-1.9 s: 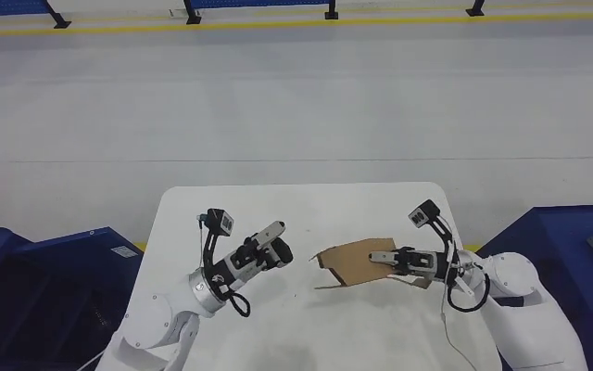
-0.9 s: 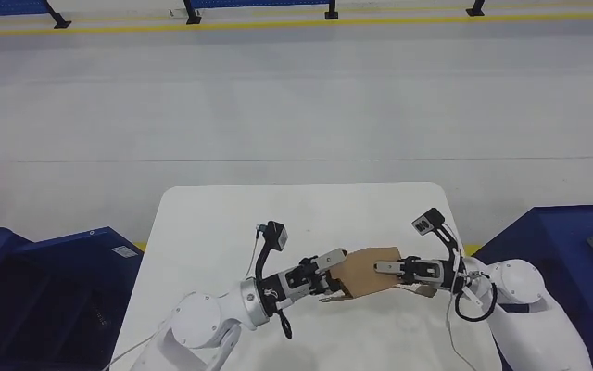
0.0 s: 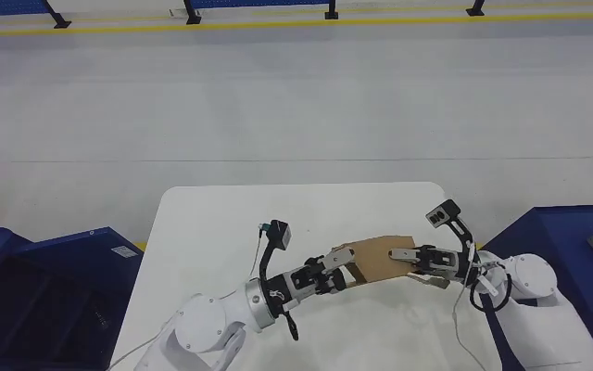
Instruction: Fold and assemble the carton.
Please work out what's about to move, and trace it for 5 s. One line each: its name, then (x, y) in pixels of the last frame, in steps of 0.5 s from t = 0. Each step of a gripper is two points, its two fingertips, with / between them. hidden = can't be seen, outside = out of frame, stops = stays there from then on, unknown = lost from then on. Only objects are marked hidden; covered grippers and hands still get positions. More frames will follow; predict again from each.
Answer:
brown cardboard carton: (385, 261) (399, 255) (396, 255) (396, 257) (402, 256) (402, 246) (388, 237) (378, 244) (374, 253) (377, 257) (380, 257)
robot's left gripper: (346, 270)/(351, 250) (320, 252)/(323, 238) (323, 269)/(342, 260) (327, 264)/(352, 252) (329, 267)/(353, 252) (306, 244)/(315, 230) (308, 247)/(326, 268) (337, 261)/(389, 337) (350, 263)/(403, 332) (352, 264)/(403, 332) (359, 270)/(408, 340)
robot's right gripper: (387, 253)/(387, 253) (402, 248)/(402, 248) (407, 241)/(407, 241) (410, 244)/(409, 244) (414, 244)/(413, 245) (429, 218)/(428, 218) (395, 221)/(395, 221) (379, 231)/(379, 231) (374, 242)/(374, 243) (377, 243)/(377, 244) (374, 247)/(374, 247)

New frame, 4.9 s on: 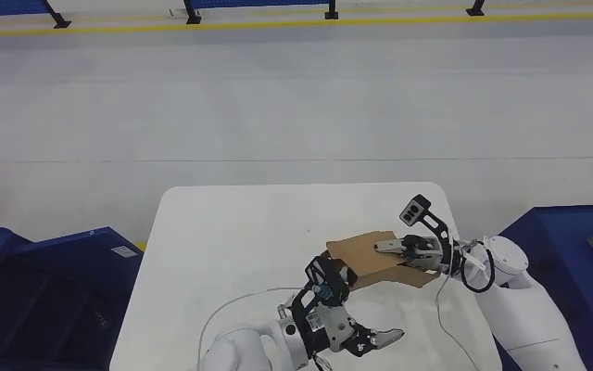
brown cardboard carton: (377, 261) (388, 248) (395, 227) (394, 217) (400, 215) (393, 217) (388, 220) (390, 220) (394, 218) (397, 217) (385, 224)
robot's left gripper: (358, 272)/(407, 342) (345, 254)/(396, 326) (331, 236)/(374, 307) (317, 229)/(336, 259) (315, 224)/(346, 225) (324, 220)/(358, 221) (327, 220)/(361, 217) (325, 217)/(356, 215) (321, 224)/(356, 222) (317, 224)/(350, 221) (318, 216)/(352, 224)
robot's right gripper: (373, 246)/(373, 247) (387, 238)/(386, 239) (411, 200)/(411, 201) (403, 193)/(403, 193) (409, 194)/(408, 195) (401, 199)/(400, 199) (394, 202)/(393, 203) (401, 194)/(401, 195) (396, 203)/(396, 204) (403, 197)/(402, 197) (386, 208)/(386, 209)

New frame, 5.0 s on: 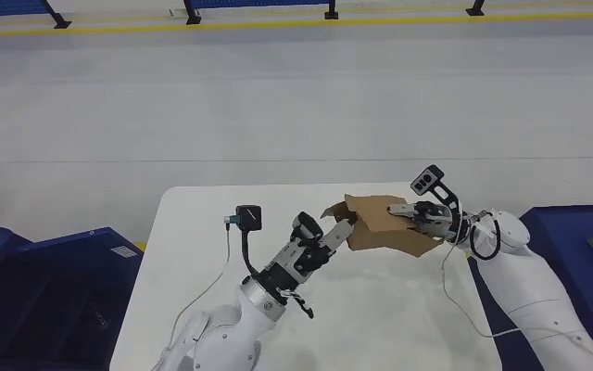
brown cardboard carton: (385, 224) (382, 236) (386, 232) (390, 229) (392, 228) (391, 232) (392, 235) (397, 234) (399, 234) stops
robot's left gripper: (318, 216)/(352, 224) (297, 221)/(351, 217) (299, 231)/(354, 224) (309, 232)/(364, 228) (324, 237)/(372, 236) (340, 230)/(382, 233) (346, 224)/(373, 224) (352, 224)/(378, 223) (351, 227)/(376, 227) (339, 223)/(369, 222) (301, 200)/(333, 204)
robot's right gripper: (386, 208)/(386, 209) (383, 224)/(382, 224) (387, 223)/(386, 223) (389, 221)/(389, 221) (401, 211)/(400, 211) (394, 219)/(393, 220) (396, 221)/(396, 221) (399, 220)/(399, 220) (400, 221)/(399, 221) (404, 217)/(403, 218) (405, 212)/(404, 212)

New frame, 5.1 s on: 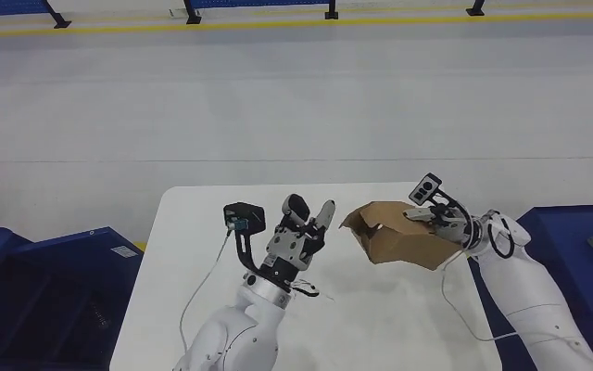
brown cardboard carton: (402, 235) (407, 239) (407, 241) (407, 244) (410, 239) (407, 245) (407, 244) (405, 244) (386, 258) (367, 272) (357, 270)
robot's left gripper: (303, 198)/(338, 204) (314, 206)/(361, 221) (327, 222)/(381, 244) (329, 221)/(386, 243) (315, 218)/(379, 241) (318, 220)/(380, 241) (312, 220)/(375, 241) (311, 221)/(374, 242) (288, 229)/(339, 250) stops
robot's right gripper: (402, 214)/(402, 215) (403, 217)/(402, 218) (400, 217)/(400, 218) (399, 221)/(399, 222) (406, 216)/(405, 216) (400, 224)/(400, 224) (404, 221)/(404, 221) (404, 221)/(404, 221) (356, 232)/(356, 233) (353, 254)/(353, 255) (358, 265)/(358, 265)

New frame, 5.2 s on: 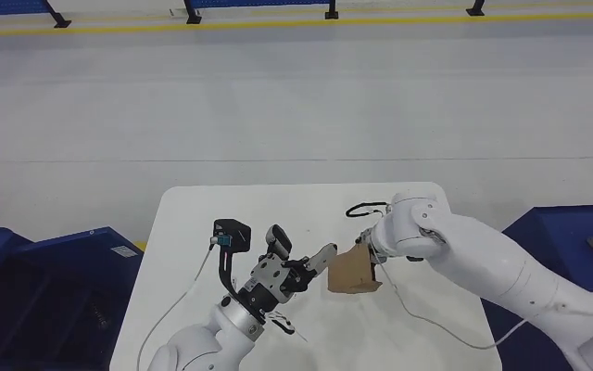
brown cardboard carton: (353, 269) (345, 269) (337, 268) (329, 267) (327, 267) (327, 267) (327, 267) (327, 267) (327, 267) (329, 268) (332, 269)
robot's left gripper: (288, 229)/(339, 250) (288, 229)/(339, 250) (288, 229)/(339, 250) (288, 229)/(339, 250) (288, 229)/(339, 250) (288, 229)/(339, 250) (288, 228)/(338, 249) (294, 262)/(348, 268) (296, 273)/(342, 271) (305, 273)/(326, 269) (314, 267)/(315, 267)
robot's right gripper: (354, 257)/(354, 257) (345, 255)/(345, 257) (320, 217)/(319, 242) (336, 188)/(336, 189) (349, 183)/(349, 184) (349, 183)/(349, 184) (351, 180)/(351, 181) (367, 191)/(371, 201) (357, 195)/(363, 203) stops

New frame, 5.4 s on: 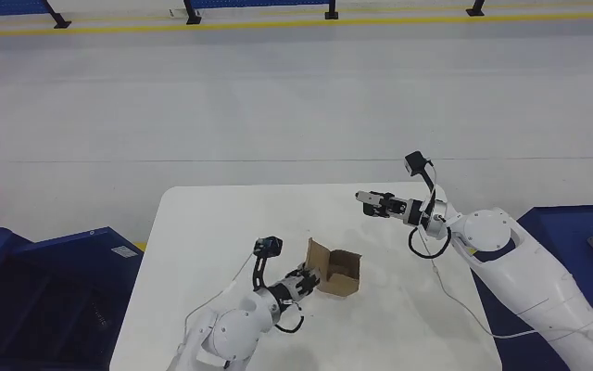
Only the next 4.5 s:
brown cardboard carton: (335, 270) (337, 284) (335, 288) (332, 289) stops
robot's left gripper: (321, 268)/(321, 268) (320, 275)/(321, 275) (309, 278)/(323, 274) (282, 304)/(316, 290) (285, 327)/(319, 301) (300, 335)/(338, 310) (301, 325)/(338, 301) (297, 324)/(335, 299) stops
robot's right gripper: (357, 195)/(363, 203) (357, 195)/(363, 203) (357, 195)/(363, 203) (356, 208)/(376, 218) (356, 265)/(391, 252) (339, 263)/(375, 255) (346, 274)/(383, 260) (341, 282)/(376, 265) (339, 288)/(374, 267) (337, 288)/(372, 266)

